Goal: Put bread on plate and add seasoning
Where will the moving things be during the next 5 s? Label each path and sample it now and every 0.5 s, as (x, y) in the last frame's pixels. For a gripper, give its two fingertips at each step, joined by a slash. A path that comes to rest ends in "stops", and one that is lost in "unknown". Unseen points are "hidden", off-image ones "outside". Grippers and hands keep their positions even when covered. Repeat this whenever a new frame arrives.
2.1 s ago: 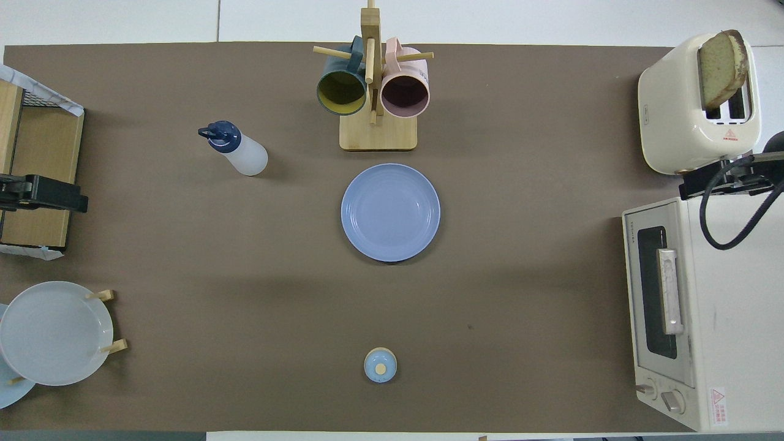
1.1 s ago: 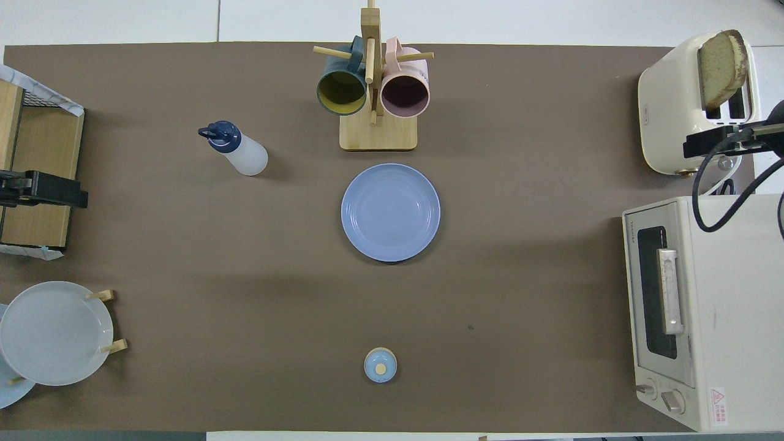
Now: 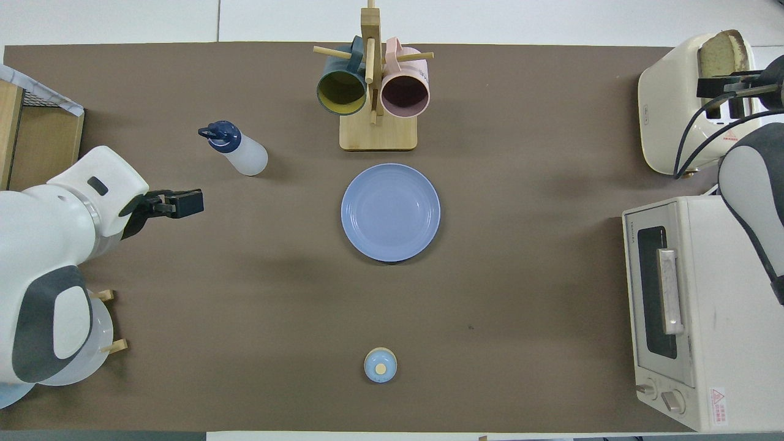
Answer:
slice of bread: (723, 71) (723, 71) (723, 71) (725, 70) (730, 66) (695, 76) (595, 117) (491, 167) (417, 200) (386, 211) (389, 215)
robot's left gripper: (194, 193)/(139, 192) (223, 217)/(172, 215) (252, 219)/(206, 217) (262, 211)/(218, 209) (267, 189)/(224, 187) (260, 172)/(217, 172) (251, 156)/(209, 157) (255, 151)/(212, 152) (252, 140)/(207, 140) stops
robot's right gripper: (766, 76)/(705, 82) outside/(725, 88) (772, 74)/(727, 79) (762, 71)/(732, 76) (762, 59)/(756, 61) (737, 56)/(731, 58) (627, 102)/(622, 103) (501, 167)/(496, 167) (421, 203)/(417, 204) (395, 210)/(391, 210) (395, 220)/(391, 220)

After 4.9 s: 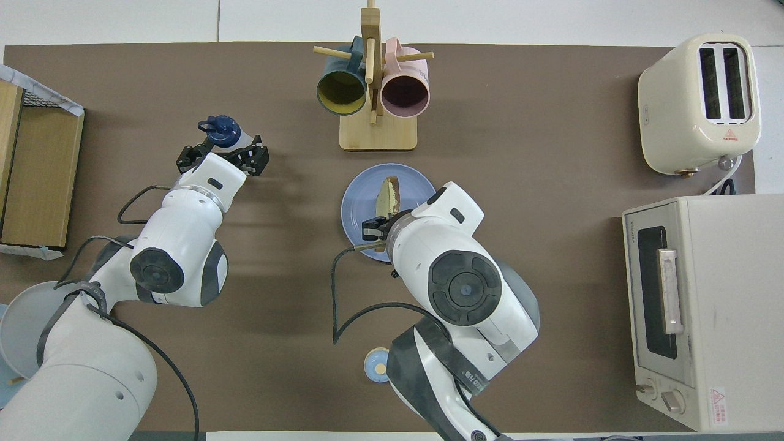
slice of bread: (387, 213) (392, 219) (399, 222) (408, 222) stops
seasoning squeeze bottle with blue cap: (238, 146) (239, 149) (239, 149) (237, 148) (236, 146) (232, 119) (227, 99) (217, 110) (204, 129) (192, 168) (204, 208)
robot's left gripper: (255, 137)/(212, 137) (256, 143)/(213, 144) (256, 145)/(213, 145) (252, 142)/(228, 142) (249, 140)/(228, 139) (246, 117)/(227, 117) (241, 100)/(221, 100) (232, 108)/(211, 106) (219, 145)/(197, 138) (203, 185)/(185, 169) (209, 226)/(198, 204)
robot's right gripper: (394, 218)/(391, 218) (403, 228)/(400, 229) (420, 235)/(417, 235) (438, 227)/(435, 227) (441, 229)/(434, 228) (443, 232)/(423, 230) (448, 225)/(408, 220) (450, 218)/(406, 212) (467, 219)/(415, 205) (463, 240)/(407, 220) (437, 230)/(382, 203)

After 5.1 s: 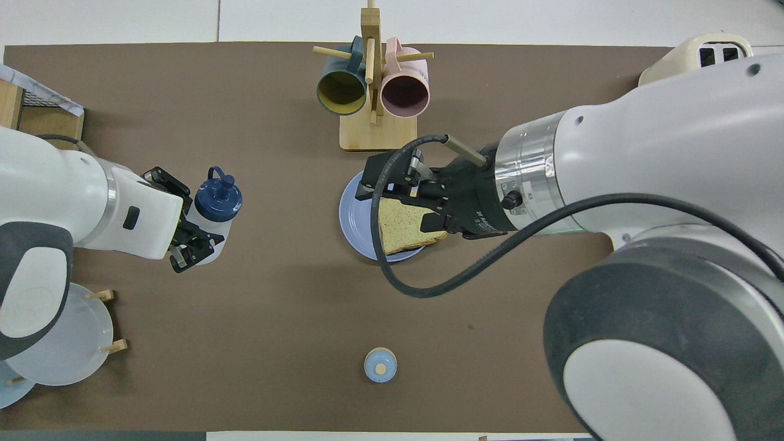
seasoning squeeze bottle with blue cap: (211, 219) (227, 236) (230, 251) (228, 255) (228, 257) stops
robot's left gripper: (216, 237)/(207, 215) (232, 257)/(227, 232) (229, 269)/(229, 243) (229, 271)/(229, 245) stops
robot's right gripper: (421, 222)/(362, 192) (367, 190)/(305, 166) (290, 209)/(236, 196) (283, 214)/(243, 205) (267, 232)/(232, 226) (268, 231)/(240, 226) (264, 230)/(245, 227) (261, 228)/(252, 227) (259, 228)/(251, 225) (255, 219)/(249, 215) (253, 196)/(253, 195)

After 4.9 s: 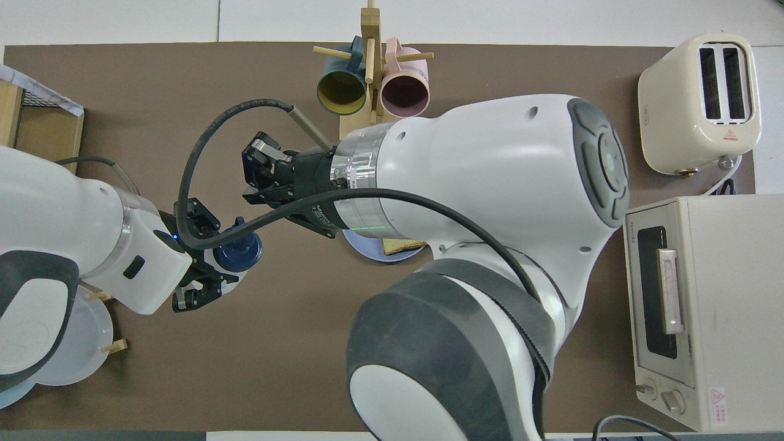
seasoning squeeze bottle with blue cap: (225, 261) (225, 261) (225, 261) (225, 261) (225, 261) (225, 261) (225, 261) (226, 260) (224, 254) (221, 247) (216, 240)
robot's left gripper: (231, 276)/(230, 250) (231, 276)/(230, 250) (231, 276)/(230, 250) (231, 276)/(230, 250) (231, 276)/(230, 250) (232, 276)/(230, 250) (232, 276)/(230, 250) (231, 276)/(230, 250) (228, 273)/(226, 248) (225, 266)/(222, 241) (221, 260)/(217, 234)
robot's right gripper: (253, 193)/(253, 193) (271, 223)/(245, 209) (257, 251)/(226, 240) (269, 245)/(239, 236) (261, 248)/(236, 240) (261, 245)/(241, 239) (262, 244)/(243, 239) (260, 240)/(250, 237) (252, 236)/(242, 231) (248, 219)/(241, 211) (241, 201)/(235, 192)

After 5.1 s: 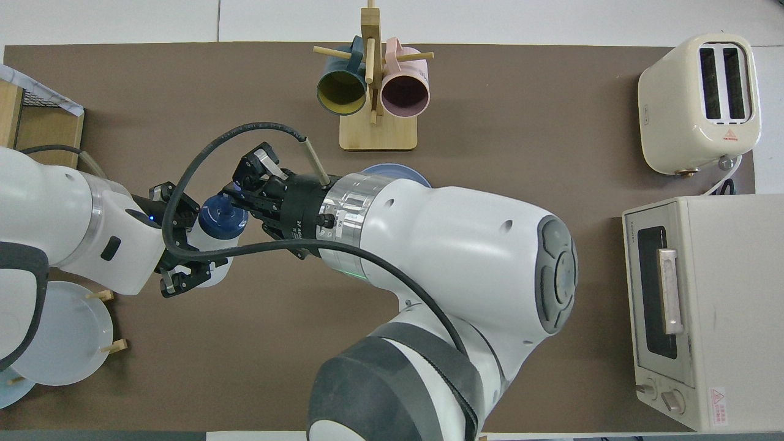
seasoning squeeze bottle with blue cap: (216, 239) (229, 252) (230, 257) (233, 250) (253, 243) (289, 236) (322, 230) (342, 227) (346, 227) (338, 228) (334, 229)
robot's left gripper: (220, 259)/(216, 234) (232, 271)/(229, 245) (232, 276)/(229, 250) (233, 272)/(229, 247) (247, 260)/(241, 235) (280, 255)/(273, 231) (301, 239)/(294, 216) (305, 229)/(302, 206) (315, 226)/(316, 205) (316, 229)/(320, 207) (326, 233)/(332, 212)
robot's right gripper: (239, 198)/(234, 189) (236, 172)/(233, 165) (269, 196)/(236, 149) (423, 177)/(370, 155) (592, 168)/(534, 164) (679, 206)/(611, 206) (715, 202)/(646, 202) (708, 199)/(641, 199) (717, 198)/(650, 199) (727, 197)/(660, 198) (731, 197)/(663, 198)

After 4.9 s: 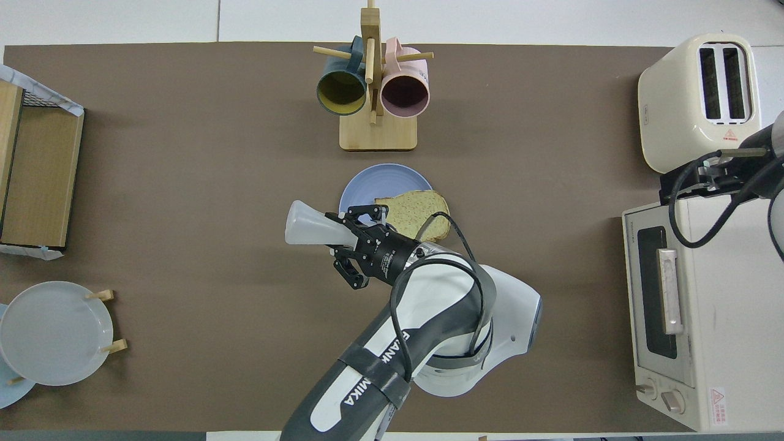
seasoning squeeze bottle with blue cap: (334, 229) (337, 226) (340, 222) (323, 205) (325, 200) (341, 209) (329, 200) (314, 194) (327, 208) (309, 193) (317, 194)
robot's left gripper: (326, 235)/(331, 214) (330, 235)/(338, 215) (328, 228)/(338, 209) (309, 208)/(319, 188) (322, 206)/(332, 185) (350, 226)/(361, 206) (311, 198)/(320, 178) (301, 197)/(309, 177) (319, 214)/(327, 194) (291, 192)/(297, 171) (280, 180)/(286, 159)

